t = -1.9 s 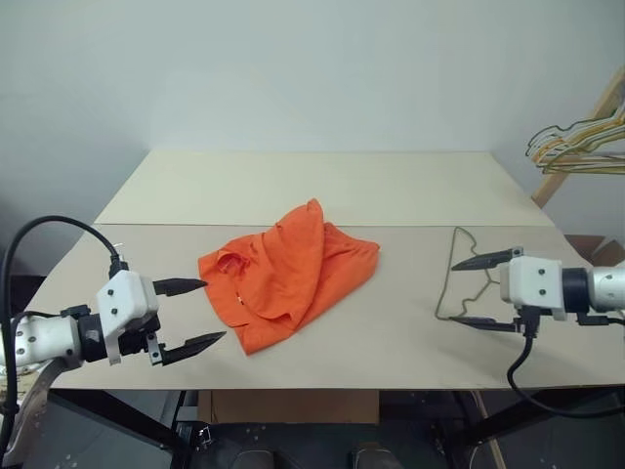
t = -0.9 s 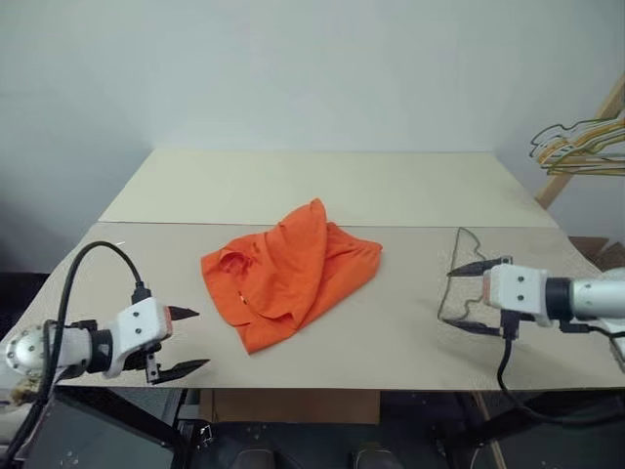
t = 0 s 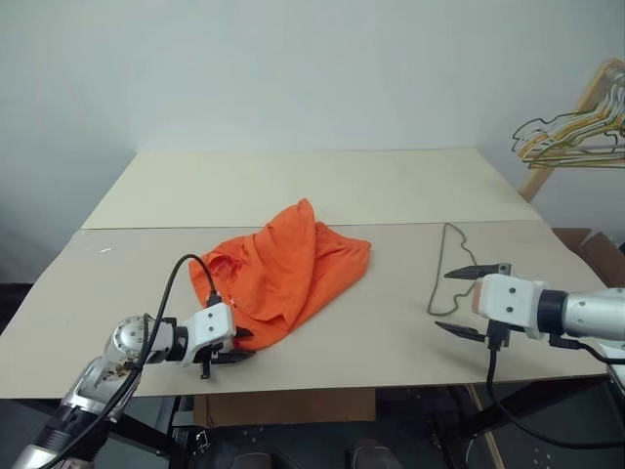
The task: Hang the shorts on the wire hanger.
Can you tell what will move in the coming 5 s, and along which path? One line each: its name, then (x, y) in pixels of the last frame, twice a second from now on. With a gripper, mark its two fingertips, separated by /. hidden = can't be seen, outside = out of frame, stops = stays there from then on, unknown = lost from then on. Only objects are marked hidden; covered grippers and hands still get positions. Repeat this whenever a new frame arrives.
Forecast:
orange shorts: (277, 275) (263, 278) (258, 284) (255, 289) (265, 286) (298, 305) (294, 153) (293, 243) (291, 293) (295, 301) (293, 302)
green wire hanger: (464, 274) (451, 271) (458, 272) (467, 276) (469, 278) (466, 278) (456, 272) (449, 270) (453, 271) (461, 275) (458, 274)
left gripper: (254, 334)/(256, 353) (231, 348)/(232, 353) (216, 346)/(215, 352) (203, 346)/(201, 352) (198, 333)/(197, 339) (220, 328)/(220, 335) (173, 133)/(176, 139) (200, 302)/(201, 307) (211, 388)/(211, 395) (222, 362)/(222, 405) (252, 274)/(268, 327)
right gripper: (443, 276)/(435, 321) (411, 264)/(402, 306) (371, 263)/(373, 297) (343, 269)/(350, 281) (360, 294)/(362, 300) (393, 321)/(394, 327) (413, 146)/(411, 151) (381, 249)/(382, 255) (381, 322)/(385, 328) (398, 313)/(411, 336) (425, 252)/(449, 257)

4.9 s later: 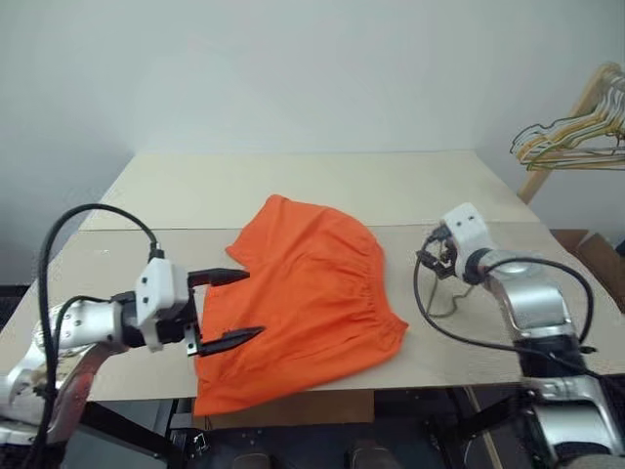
orange shorts: (295, 301) (288, 304) (280, 307) (275, 309) (280, 307) (283, 305) (284, 305) stops
green wire hanger: (461, 275) (446, 270) (431, 265) (416, 251) (369, 188) (324, 164) (314, 168) (289, 160) (277, 153) (289, 164) (295, 175)
left gripper: (250, 275)/(266, 327) (261, 274)/(275, 327) (272, 272)/(284, 327) (280, 255)/(296, 304) (286, 185)/(296, 203) (289, 155)/(289, 161) (291, 158)/(291, 163) (267, 153)/(268, 157) (244, 150)/(245, 155) (252, 161)/(253, 166) (259, 166)/(260, 170)
right gripper: (426, 250)/(451, 256) (421, 257)/(439, 262) (415, 264)/(427, 268) (409, 263)/(415, 265) (373, 231)/(373, 235) (340, 227)/(338, 232) (334, 234)/(331, 238) (355, 248)/(345, 267) (354, 264)/(349, 286) (338, 276)/(340, 287) (331, 286)/(332, 292)

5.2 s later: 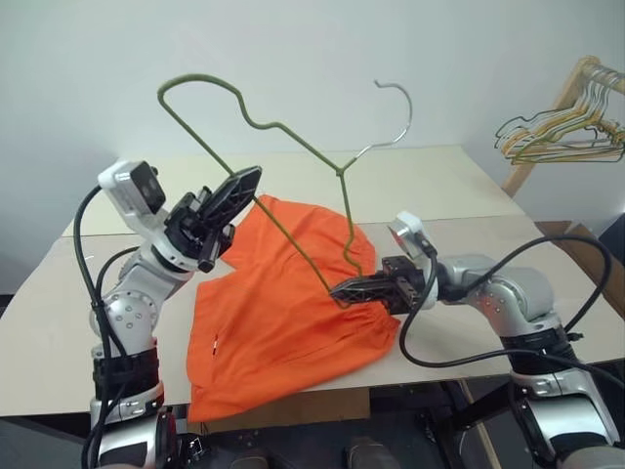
orange shorts: (288, 303) (288, 303) (285, 304) (284, 305) (284, 305) (285, 304) (297, 299) (310, 295) (306, 293) (298, 287) (292, 298)
green wire hanger: (294, 177) (373, 191) (439, 272) (446, 301) (436, 301) (407, 287) (395, 274) (394, 261) (384, 245) (366, 218) (350, 227)
left gripper: (260, 166)/(261, 170) (287, 262)/(297, 293) (293, 292)/(302, 334) (291, 296)/(299, 340) (288, 298)/(296, 341) (286, 305)/(294, 350) (285, 307)/(294, 352) (284, 308)/(294, 353) (292, 299)/(303, 343) (271, 122)/(300, 171) (301, 176)/(299, 223)
right gripper: (329, 290)/(330, 295) (384, 288)/(385, 293) (459, 343)/(460, 347) (466, 360)/(468, 364) (459, 360)/(461, 364) (435, 342)/(436, 346) (415, 324)/(417, 328) (406, 306)/(408, 310) (401, 297)/(402, 301) (401, 278)/(403, 282) (395, 278)/(397, 282)

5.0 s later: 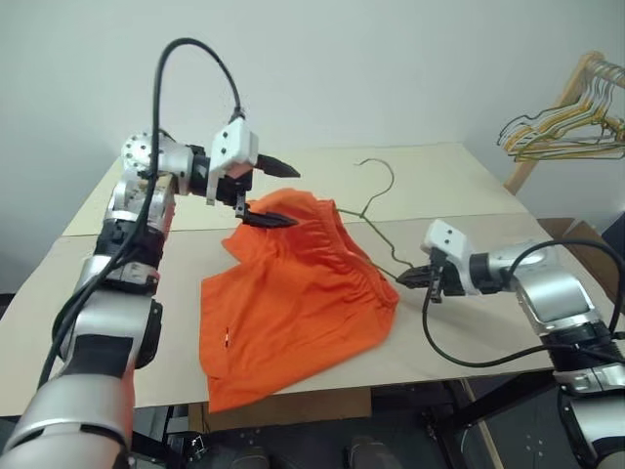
orange shorts: (292, 298) (288, 300) (283, 301) (278, 302) (270, 301) (270, 299) (270, 297) (288, 305) (305, 299) (322, 301) (325, 304)
green wire hanger: (350, 227) (334, 226) (321, 227) (308, 229) (296, 225) (293, 217) (289, 208) (286, 227) (290, 235) (312, 232) (318, 234)
left gripper: (301, 176)/(299, 223) (305, 195)/(294, 234) (288, 205)/(282, 231) (271, 215)/(270, 228) (256, 217)/(258, 223) (252, 214)/(254, 220) (248, 211)/(251, 216) (235, 225)/(237, 230) (242, 226)/(244, 231) (270, 220)/(271, 225) (276, 227)/(278, 232)
right gripper: (395, 278)/(397, 282) (388, 273)/(390, 276) (390, 261)/(387, 271) (391, 249)/(384, 267) (405, 237)/(390, 265) (387, 255)/(379, 274) (370, 273)/(369, 282) (383, 278)/(384, 282) (398, 251)/(399, 255) (384, 233)/(385, 237) (382, 232)/(381, 243)

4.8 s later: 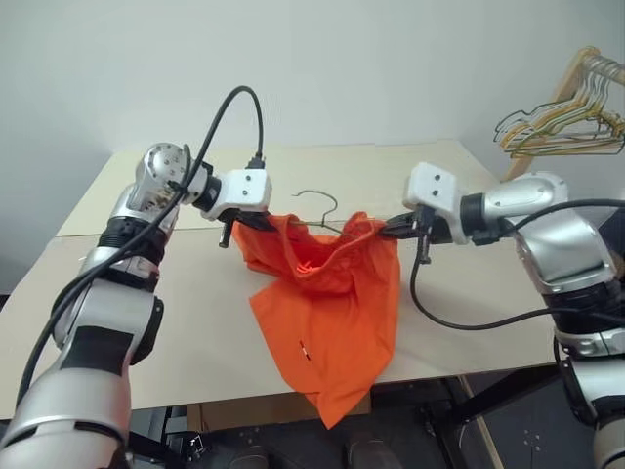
orange shorts: (323, 303) (327, 305) (322, 308) (334, 299) (348, 289) (392, 264) (457, 233) (535, 234) (549, 243) (555, 247) (556, 252)
green wire hanger: (317, 234) (318, 234) (318, 238) (338, 223) (359, 207) (434, 186) (545, 176) (617, 191) hidden hidden hidden
left gripper: (275, 227)/(277, 232) (276, 227)/(278, 232) (278, 231)/(280, 235) (267, 211)/(271, 235) (257, 188)/(263, 230) (272, 154)/(289, 195) (296, 141)/(317, 183) (304, 143)/(325, 184) (310, 159)/(330, 202) (311, 168)/(331, 211) (309, 168)/(328, 211)
right gripper: (377, 229)/(378, 234) (391, 236)/(385, 257) (369, 237)/(363, 258) (384, 238)/(382, 250) (401, 237)/(402, 242) (454, 223)/(455, 228) (530, 200)/(531, 214) (584, 189)/(588, 196) outside outside outside

